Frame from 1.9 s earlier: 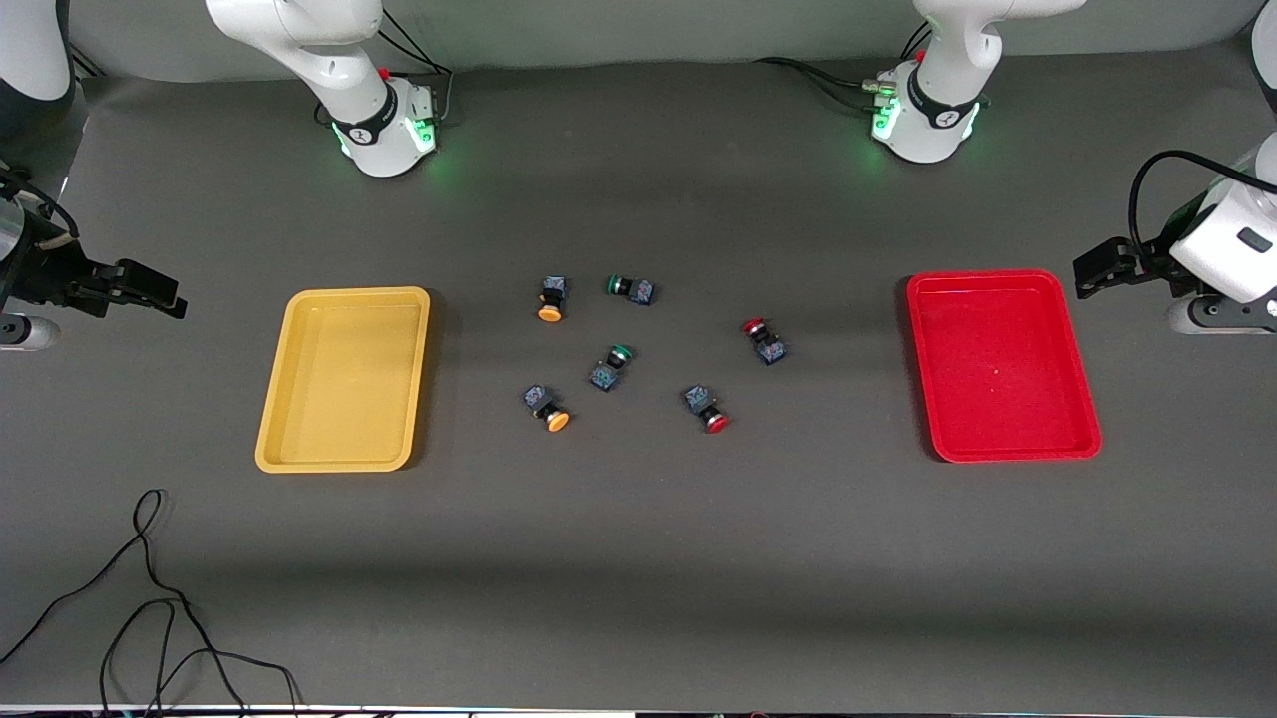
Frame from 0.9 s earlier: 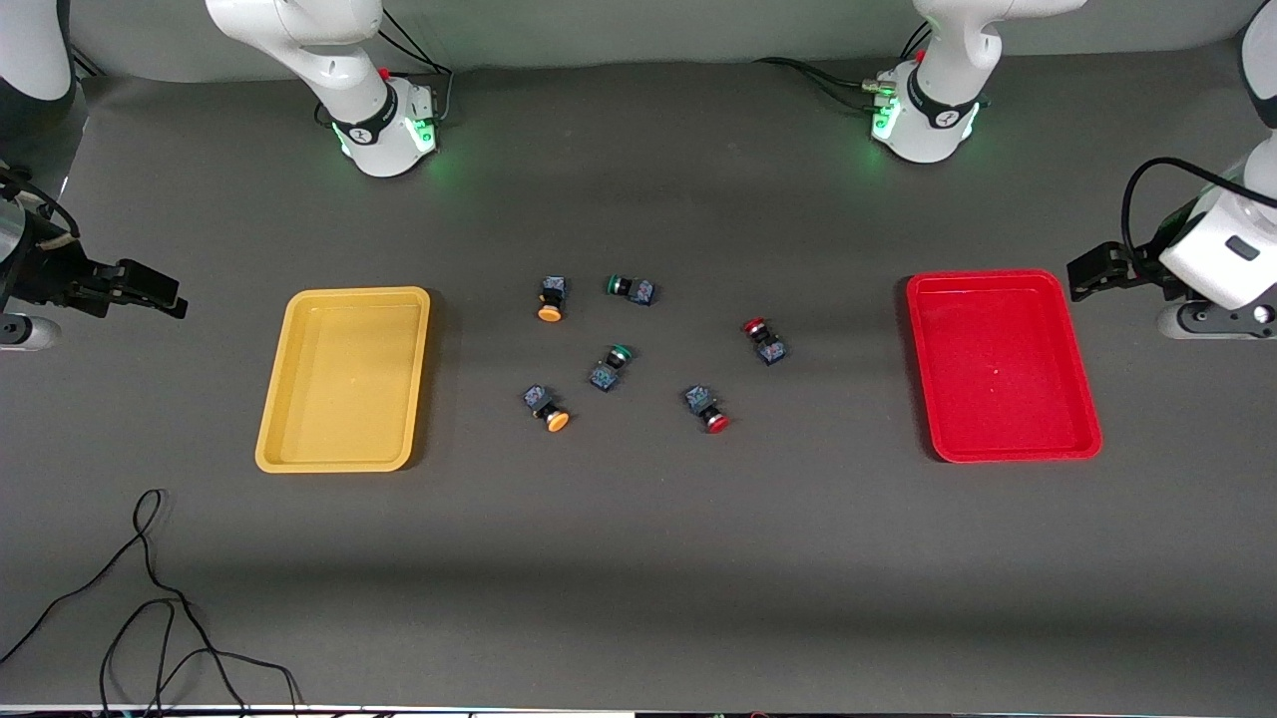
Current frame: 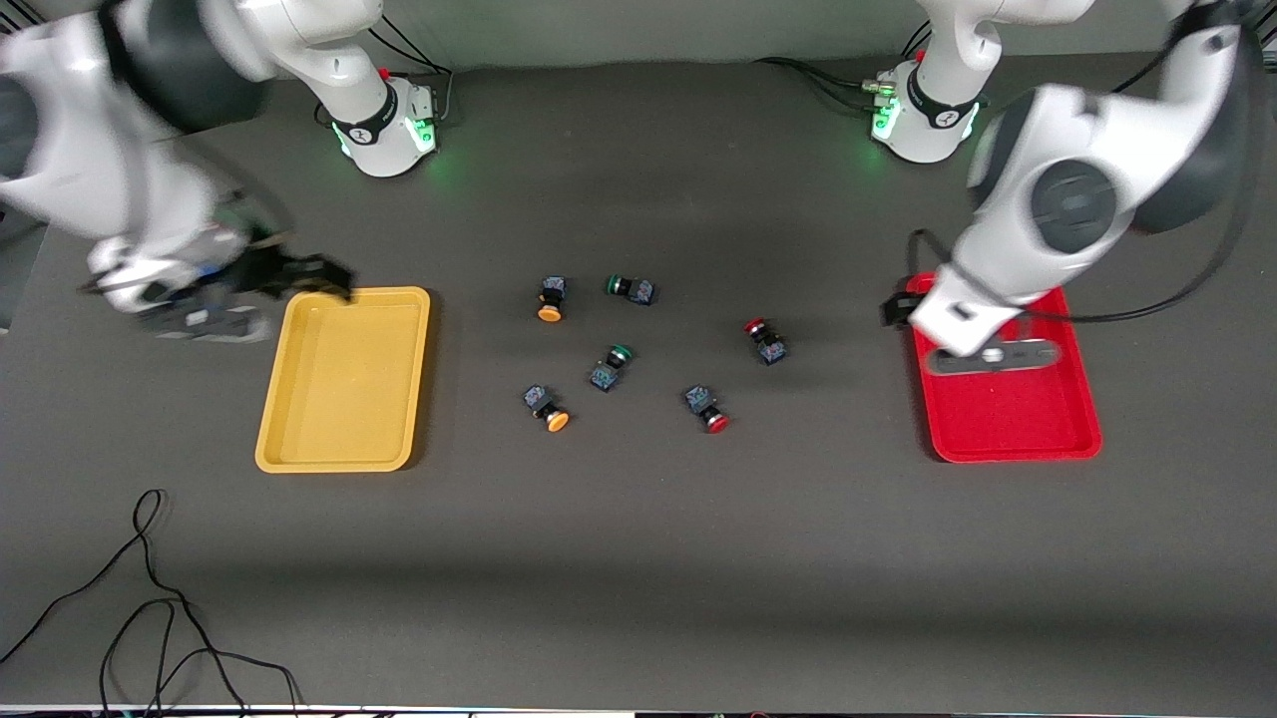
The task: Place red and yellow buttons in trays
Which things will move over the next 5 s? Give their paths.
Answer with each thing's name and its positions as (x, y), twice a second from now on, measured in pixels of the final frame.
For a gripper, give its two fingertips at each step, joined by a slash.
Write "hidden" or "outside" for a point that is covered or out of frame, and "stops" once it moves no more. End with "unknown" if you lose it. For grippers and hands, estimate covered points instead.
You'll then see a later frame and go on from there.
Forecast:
yellow push button: (551, 299) (551, 299) (551, 299) (551, 299) (551, 299) (551, 299) (553, 300) (544, 302) (453, 338) (322, 381) (324, 381)
red push button: (764, 341) (764, 341) (764, 341) (771, 334) (841, 325) (927, 335) (963, 335) (958, 331) (958, 331) hidden hidden
robot's left gripper: (898, 324)/(967, 316) (786, 349)/(839, 334) (755, 360)/(795, 344) (760, 353)/(780, 345) (844, 346)/(868, 336) (951, 357)/(975, 350) (958, 345)/(980, 338) (948, 342)/(982, 332) (913, 366)/(969, 345) (750, 401)/(792, 364) (697, 421)/(732, 384)
robot's right gripper: (292, 292)/(356, 297) (473, 226)/(532, 235) (495, 215)/(552, 223) (506, 247)/(558, 254) (527, 284)/(573, 292) (529, 294)/(569, 301) (542, 300)/(563, 303) (529, 295)/(553, 300) (447, 337)/(475, 339) (281, 374)/(309, 374) (301, 365)/(323, 369)

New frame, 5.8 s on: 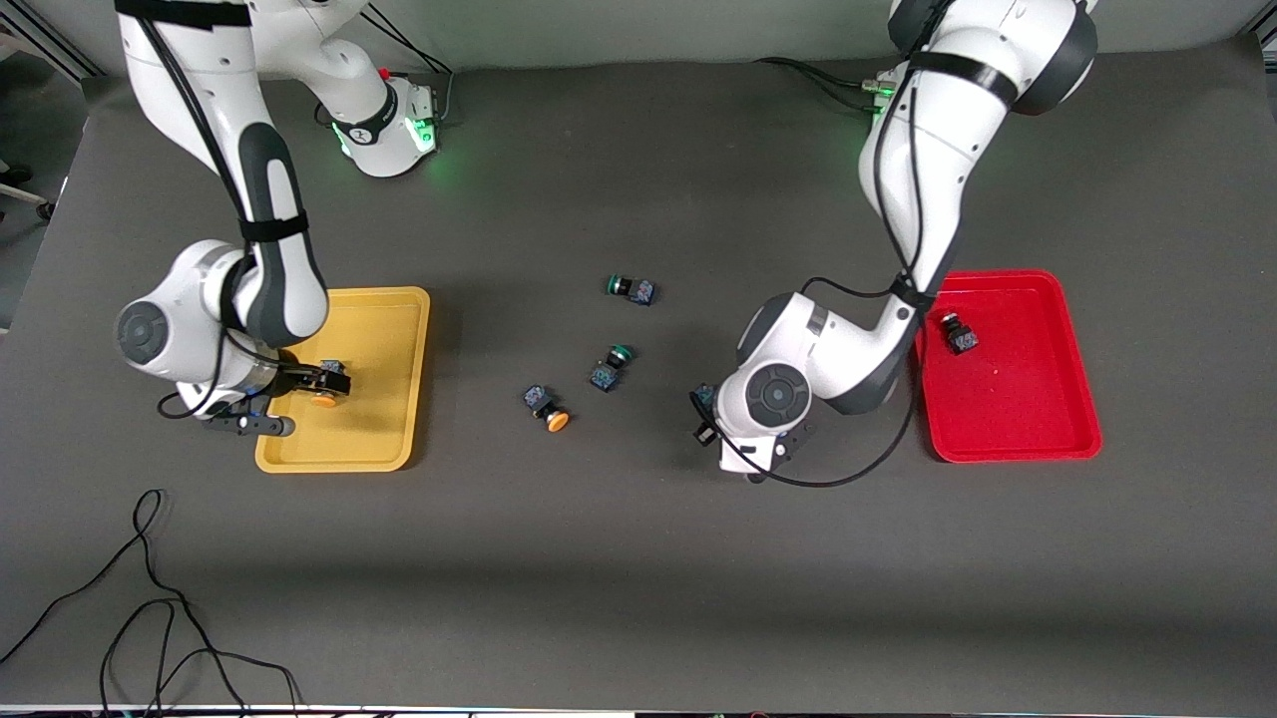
yellow push button: (545, 407) (545, 407) (545, 407) (545, 407) (545, 407) (546, 407) (550, 405) (511, 387) (389, 383) (345, 376) (370, 374)
red push button: (712, 405) (834, 387) (974, 375) (1021, 376) stops
robot's left gripper: (713, 420)/(726, 408) (816, 407)/(835, 397) (986, 389)/(1007, 383) (1020, 385)/(1040, 382) (1011, 380)/(1069, 371) (1024, 351)/(1096, 342) (1070, 311)/(1155, 299) (1070, 311)/(1155, 302) (1075, 318)/(1160, 310) (1093, 306)/(1183, 296) (1098, 298)/(1188, 289)
robot's right gripper: (296, 384)/(344, 389) (263, 390)/(319, 386) (408, 383)/(467, 361) (499, 402)/(551, 376) (516, 414)/(564, 391) (520, 416)/(559, 397) (536, 411)/(556, 402) (499, 385)/(523, 378) (343, 375)/(368, 374) (341, 370)/(362, 371) (350, 373)/(379, 375)

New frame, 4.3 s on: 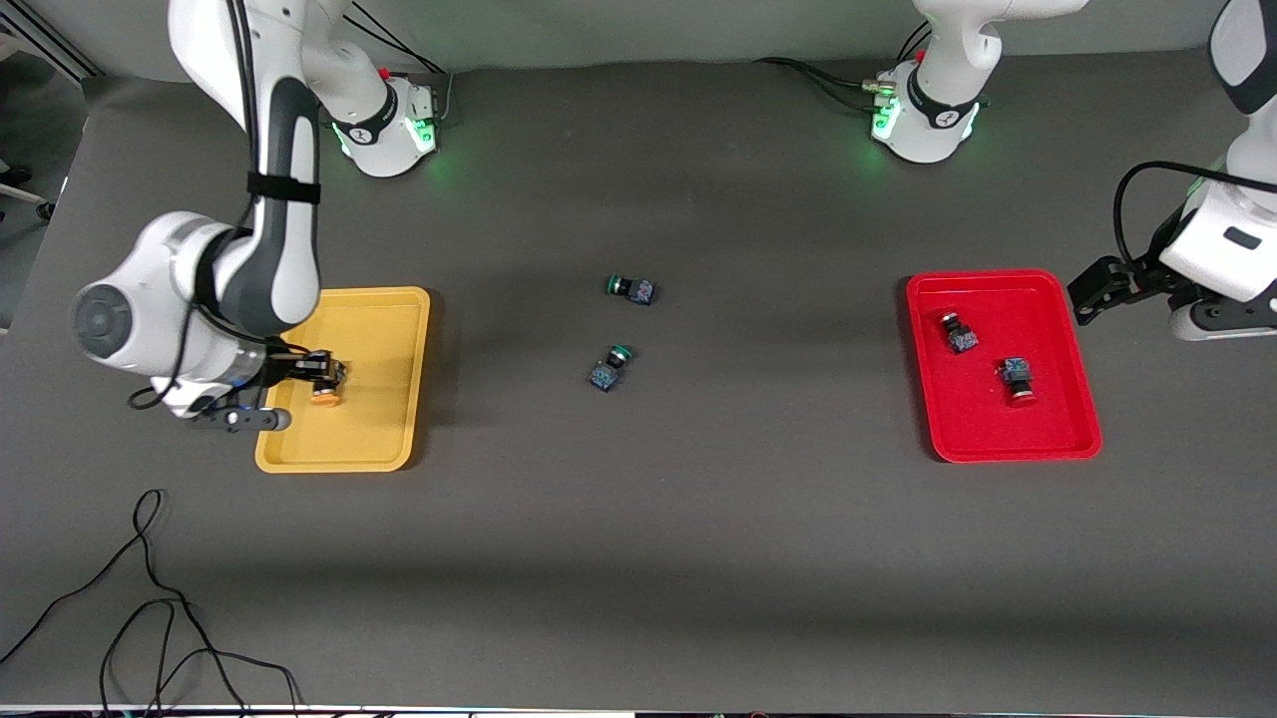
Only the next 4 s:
yellow push button: (327, 379) (370, 373) stops
robot's left gripper: (1082, 318)/(1169, 309) (1097, 298)/(1187, 288) stops
robot's right gripper: (308, 375)/(330, 375) (358, 369)/(378, 371) (333, 379)/(382, 381) (290, 366)/(349, 367) (260, 353)/(328, 352) (201, 348)/(270, 349) (137, 317)/(204, 316) (117, 300)/(186, 300) (119, 301)/(188, 300)

